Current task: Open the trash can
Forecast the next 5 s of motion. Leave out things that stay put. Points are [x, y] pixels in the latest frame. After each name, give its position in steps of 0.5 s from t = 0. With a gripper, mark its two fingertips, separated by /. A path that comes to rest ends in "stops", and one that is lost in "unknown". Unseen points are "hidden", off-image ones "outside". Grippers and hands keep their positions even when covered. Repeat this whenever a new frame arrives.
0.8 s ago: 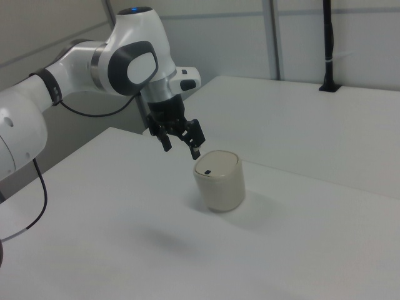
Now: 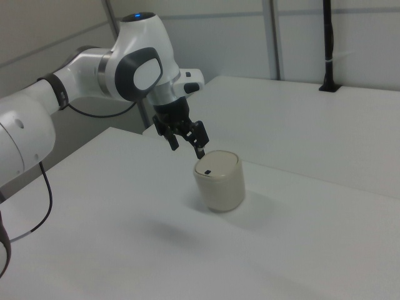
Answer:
cream trash can lid: [216, 163] [216, 163] [216, 163] [216, 163] [217, 157] [219, 150] [220, 143] stops
gripper: [202, 157]/[177, 149] [201, 160]/[191, 157] [205, 164]/[204, 164] [210, 173]/[210, 173] [210, 172]/[210, 172] [201, 156]/[197, 154] [197, 161]/[181, 155] [199, 162]/[177, 155] stops

